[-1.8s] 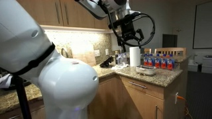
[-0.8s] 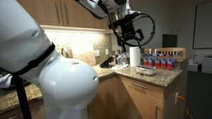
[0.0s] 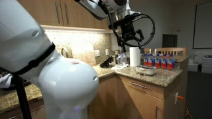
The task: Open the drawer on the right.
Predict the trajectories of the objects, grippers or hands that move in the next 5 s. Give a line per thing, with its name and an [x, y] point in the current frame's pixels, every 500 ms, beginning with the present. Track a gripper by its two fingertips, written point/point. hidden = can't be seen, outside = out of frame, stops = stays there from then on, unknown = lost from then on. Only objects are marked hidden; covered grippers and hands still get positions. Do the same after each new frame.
gripper: [140, 49]/[126, 52] [139, 58]/[125, 61] [138, 68]/[124, 70] [138, 72]/[126, 75] [138, 72]/[126, 75] [134, 74]/[124, 77] [134, 77]/[124, 80] [134, 79]/[124, 82] [133, 84]/[126, 89] [135, 86]/[129, 93] [135, 84]/[130, 92]

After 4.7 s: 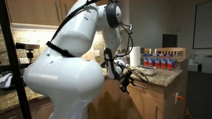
gripper: [135, 86]/[129, 93] [134, 86]/[130, 94] [131, 88]/[130, 97] [132, 83]/[133, 92] [132, 83]/[133, 92] [132, 83]/[133, 92] [132, 84]/[133, 93] [132, 87]/[132, 96] [128, 84]/[127, 92] [126, 78]/[126, 85] [132, 75]/[132, 81]

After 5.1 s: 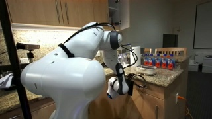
gripper: [134, 74]/[133, 81] [136, 75]/[136, 82] [138, 80]/[139, 87] [138, 84]/[138, 92] [137, 83]/[138, 89] [138, 83]/[138, 86] [138, 83]/[139, 84] stops

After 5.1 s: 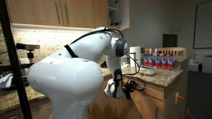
wooden drawer with metal handle: [141, 87] [140, 88] [140, 88] [139, 89] [138, 91] [137, 91] [136, 92] [136, 92] stops
gripper: [138, 83]/[138, 85] [138, 84]/[138, 85] [137, 84]/[137, 85] [134, 86]/[134, 87] [130, 88]/[130, 89] [129, 89]/[129, 90] [128, 89]/[128, 91] [127, 90]/[127, 91] [127, 90]/[127, 92] [126, 91]/[126, 92] [125, 91]/[125, 93]

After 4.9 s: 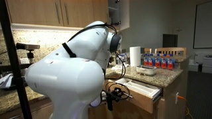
gripper: [125, 91]/[125, 93] [124, 92]/[124, 93] [124, 92]/[124, 93] [123, 92]/[123, 94] [122, 93]/[122, 94] [121, 93]/[121, 95] [121, 93]/[121, 95] [118, 94]/[119, 100] [105, 103]/[102, 112] [100, 103]/[97, 111] [99, 95]/[96, 103]

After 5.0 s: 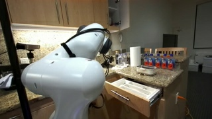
gripper: [99, 95]/[96, 103] [100, 84]/[97, 91] [104, 73]/[100, 79] [111, 65]/[105, 70] [112, 62]/[105, 65] [111, 60]/[105, 59] [119, 61]/[113, 59] [127, 63]/[121, 61] [133, 70]/[126, 69] [133, 75]/[125, 74] [130, 83]/[122, 81]

